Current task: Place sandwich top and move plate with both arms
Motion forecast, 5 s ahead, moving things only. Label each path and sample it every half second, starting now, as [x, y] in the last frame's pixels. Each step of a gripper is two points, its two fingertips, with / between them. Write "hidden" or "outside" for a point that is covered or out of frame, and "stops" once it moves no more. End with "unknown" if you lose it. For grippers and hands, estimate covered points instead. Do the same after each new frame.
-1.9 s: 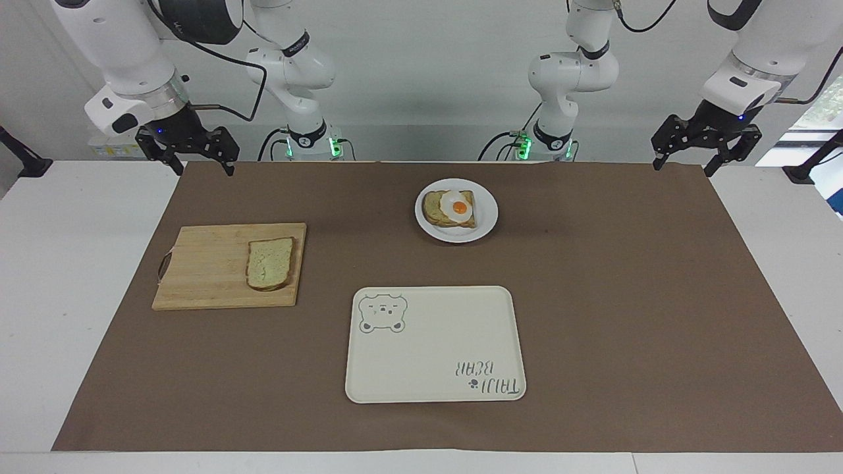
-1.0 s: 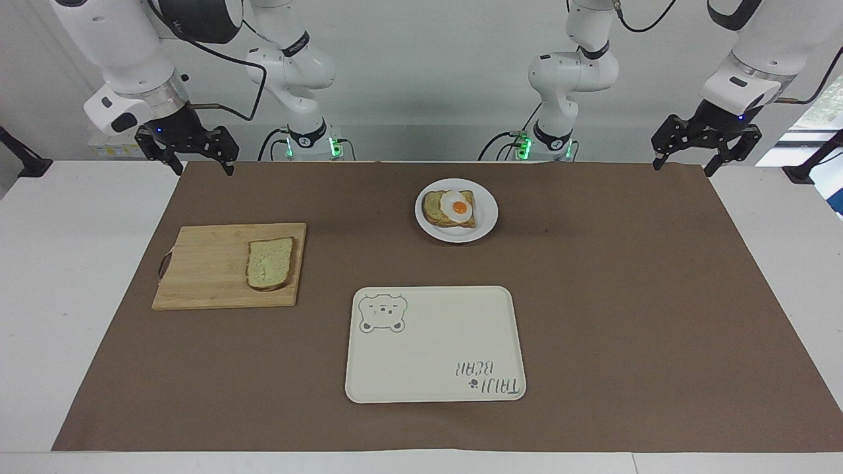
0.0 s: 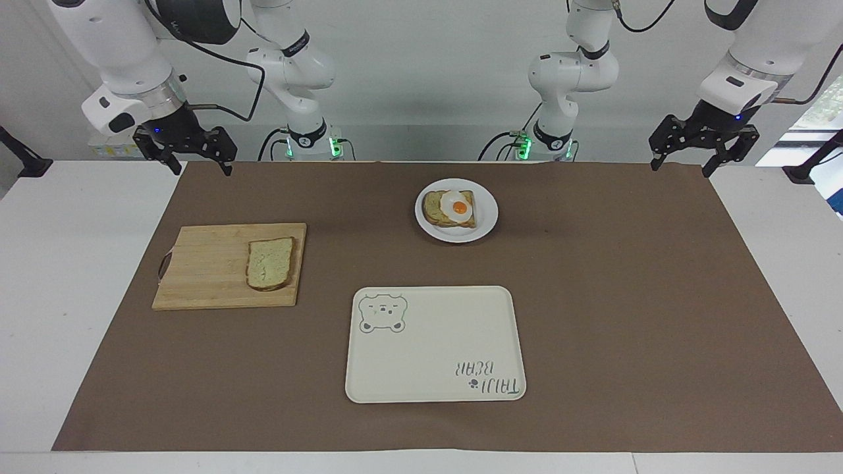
plain bread slice: [270, 263] [270, 263] [270, 263] [270, 263] [270, 263] [270, 263] [269, 263] [267, 260] [267, 250] [280, 238] [336, 232]
robot's right gripper: [180, 171]/[227, 172] [181, 179]/[227, 180] [181, 193]/[226, 193] [207, 240]/[247, 239] [226, 256]/[257, 255] [238, 261]/[260, 260] [249, 262]/[254, 262] [246, 256]/[248, 256] [241, 243]/[244, 243] [255, 232]/[258, 231] [316, 227]/[319, 226]

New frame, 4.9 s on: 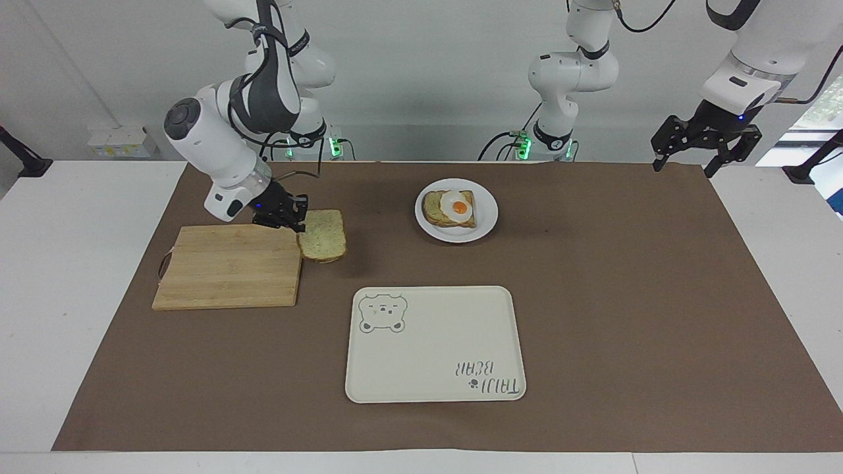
plain bread slice: [321, 236] [388, 220] [432, 208] [455, 206] stops
robot's left gripper: [659, 168]/[707, 173] [657, 168]/[705, 173] [656, 172]/[705, 177] [658, 172]/[707, 178] [658, 172]/[707, 177] [648, 165]/[695, 172] [606, 172]/[643, 185] [570, 188]/[600, 202] [532, 207]/[557, 219] [501, 211]/[521, 222] [491, 210]/[505, 219]
robot's right gripper: [301, 230]/[304, 229] [366, 214]/[368, 214] [417, 202]/[419, 201] [439, 204]/[442, 203] [405, 211]/[433, 207] [335, 226]/[371, 225] [249, 223]/[292, 220] [194, 183]/[241, 182] [191, 169]/[238, 167] stops

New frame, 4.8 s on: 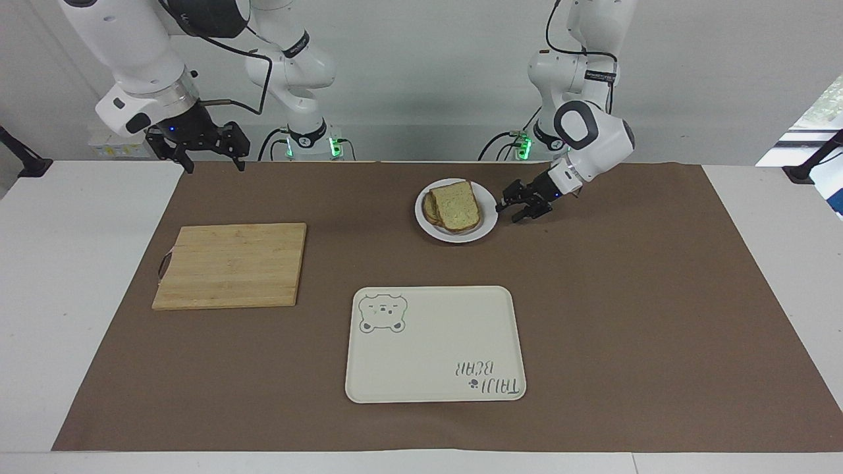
plain bread slice: [456, 207] [456, 207] [456, 207] [454, 207] [456, 218] [460, 251] [461, 295] [445, 322] [438, 329] stops
white round plate: [456, 211] [456, 211] [456, 211] [456, 211] [458, 222] [462, 256] [462, 301] [447, 328] [441, 335] stops
toast with fried egg: [449, 209] [449, 209] [449, 209] [449, 210] [450, 222] [451, 256] [451, 300] [437, 327] [431, 334] stops
robot's left gripper: [497, 211]/[512, 221] [488, 207]/[501, 216] [486, 208]/[495, 214] [489, 210]/[491, 211] [494, 213]/[495, 214] [501, 243]/[502, 243] [504, 285]/[504, 286] [489, 312]/[490, 312] [477, 319]/[479, 320] [488, 325]/[509, 332] [518, 318]/[544, 330]

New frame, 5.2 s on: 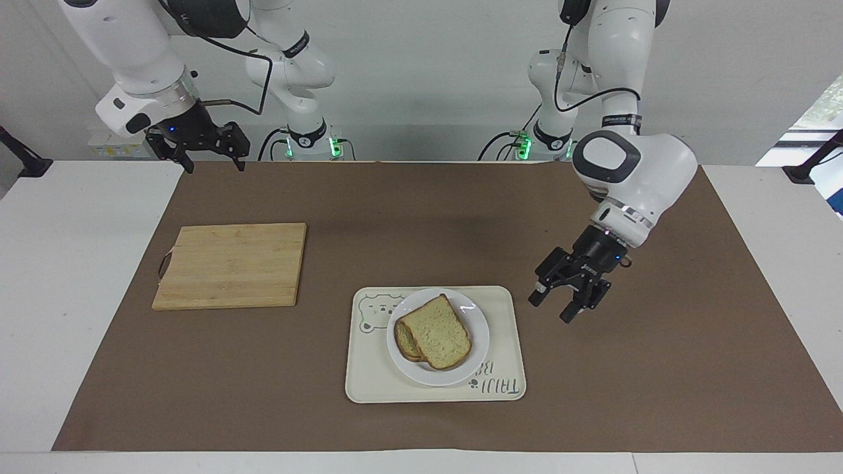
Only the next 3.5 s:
robot's left gripper: [536, 305]/[564, 320] [602, 238]/[648, 252] [654, 202]/[704, 210] [666, 152]/[717, 160] [670, 150]/[719, 157] [634, 169]/[681, 177] [648, 167]/[697, 173] [636, 173]/[684, 176]

